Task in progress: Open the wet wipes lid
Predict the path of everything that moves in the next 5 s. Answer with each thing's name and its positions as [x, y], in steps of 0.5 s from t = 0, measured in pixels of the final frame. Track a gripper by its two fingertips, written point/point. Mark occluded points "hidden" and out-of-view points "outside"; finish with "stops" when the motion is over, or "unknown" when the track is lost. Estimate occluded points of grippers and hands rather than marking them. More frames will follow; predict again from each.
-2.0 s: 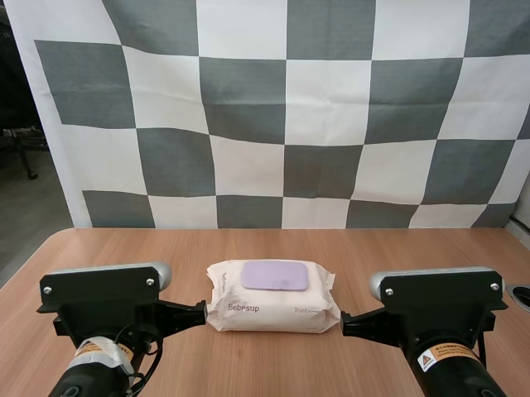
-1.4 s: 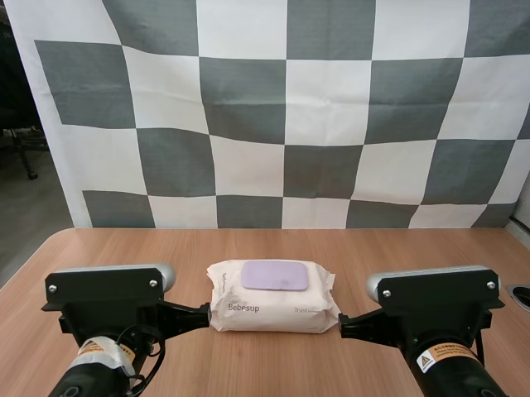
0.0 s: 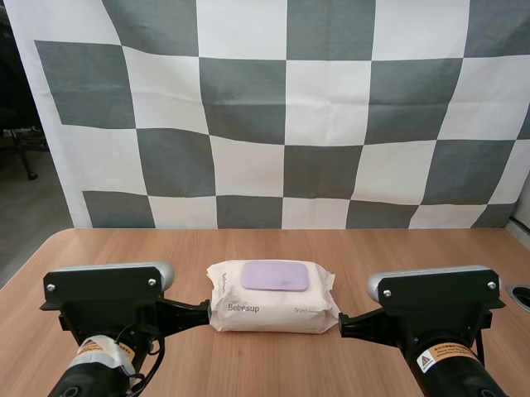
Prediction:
robot's left gripper: [160, 277]/[160, 277] [166, 275]/[166, 275] [169, 256]/[169, 256] [150, 195]/[150, 195] [132, 135]/[132, 135] [135, 23]/[135, 23] outside [156, 174]/[156, 174] [208, 232]/[208, 232] [238, 267]/[238, 267] [224, 272]/[224, 272]
robot's right gripper: [392, 283]/[392, 283] [383, 282]/[383, 282] [394, 257]/[394, 257] [431, 197]/[431, 197] [506, 95]/[506, 95] outside [428, 68]/[428, 68] [400, 209]/[400, 209] [378, 240]/[378, 240] stops

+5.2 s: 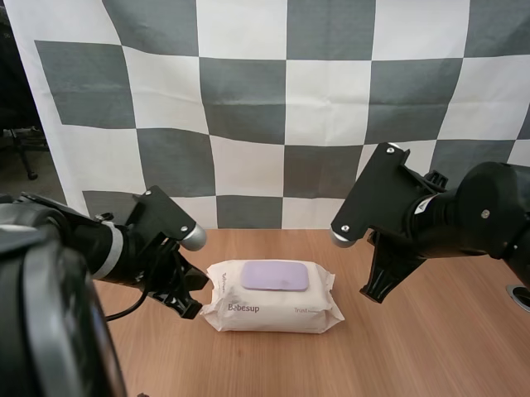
wet wipes pack: [272, 296] [272, 296] [272, 296] [272, 296] [272, 296] [272, 296] [273, 296] [274, 298] [277, 300] [282, 301] [281, 303]
robot's left gripper: [201, 282]/[201, 282] [190, 282]/[190, 282] [196, 291]/[209, 303] [225, 294]/[237, 310] [215, 286]/[228, 301] [218, 293]/[231, 307] [223, 294]/[236, 306] [233, 302]/[234, 303] [245, 312]/[245, 312] stops
robot's right gripper: [377, 240]/[377, 240] [376, 239]/[376, 239] [372, 239]/[372, 239] [370, 241]/[370, 241] [370, 241]/[370, 241] [370, 242]/[370, 242] [370, 242]/[370, 242] [370, 242]/[370, 242] [328, 280]/[328, 280] [308, 312]/[308, 312] [314, 314]/[314, 314]

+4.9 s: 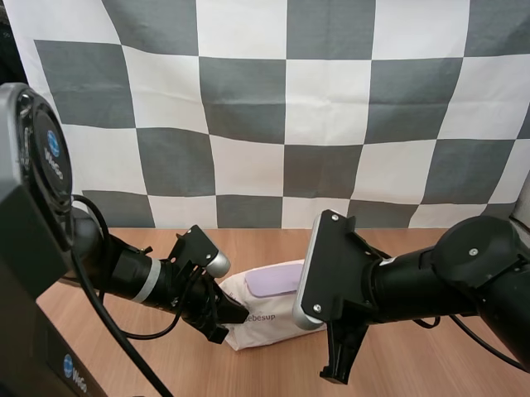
purple wipes lid: [279, 280] [279, 280] [278, 280] [278, 280] [278, 281] [277, 281] [277, 280] [275, 277] [273, 272] [271, 264] [267, 254]
robot's right gripper: [303, 311]/[304, 311] [336, 293]/[336, 293] [318, 301]/[318, 301] [289, 316]/[289, 316] [287, 309]/[287, 292] [288, 300]/[288, 284] [288, 295]/[289, 279] [289, 287]/[289, 278] [286, 277]/[286, 275] [282, 252]/[283, 251] [270, 251]/[270, 251]

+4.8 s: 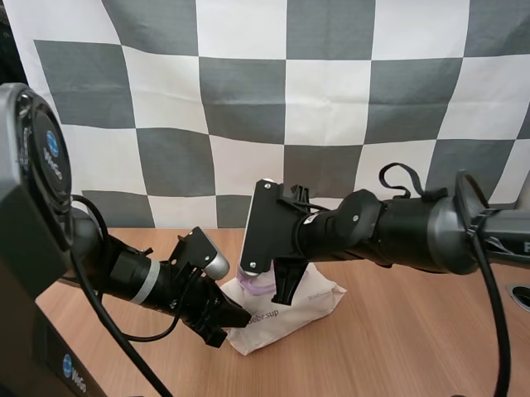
purple wipes lid: [269, 257] [263, 250] [264, 247] [271, 247] [277, 246] stops
robot's left gripper: [248, 320]/[248, 320] [248, 321]/[248, 321] [245, 321]/[245, 321] [227, 300]/[232, 305] [191, 250]/[222, 271] [165, 196]/[209, 209] [176, 167]/[234, 194] [186, 171]/[225, 193] [165, 216]/[165, 216] [191, 272]/[191, 272] [191, 275]/[191, 275]
robot's right gripper: [267, 249]/[267, 249] [273, 252]/[273, 252] [279, 254]/[279, 254] [284, 241]/[293, 218] [309, 185]/[339, 160] [388, 141]/[439, 132] [462, 124]/[466, 123] [470, 98]/[470, 98] [405, 195]/[405, 195] [401, 236]/[401, 236] [403, 236]/[403, 236]

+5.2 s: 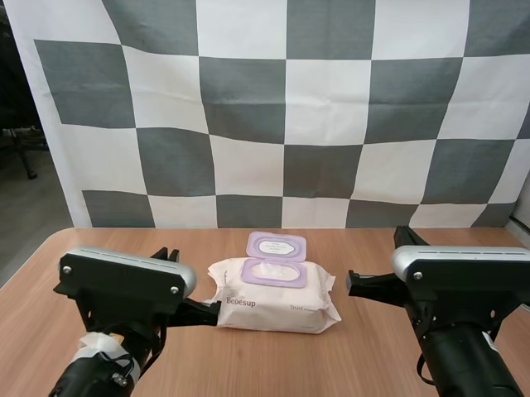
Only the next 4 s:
robot's left gripper: [165, 255]/[177, 257] [160, 281]/[177, 282] [160, 282]/[177, 282] [168, 282]/[169, 282] stops
robot's right gripper: [403, 236]/[403, 236] [403, 236]/[403, 236] [425, 240]/[425, 240] [394, 235]/[394, 235] [409, 235]/[409, 235] [360, 252]/[360, 252] [356, 277]/[356, 277] [377, 283]/[377, 283] [388, 283]/[388, 283]

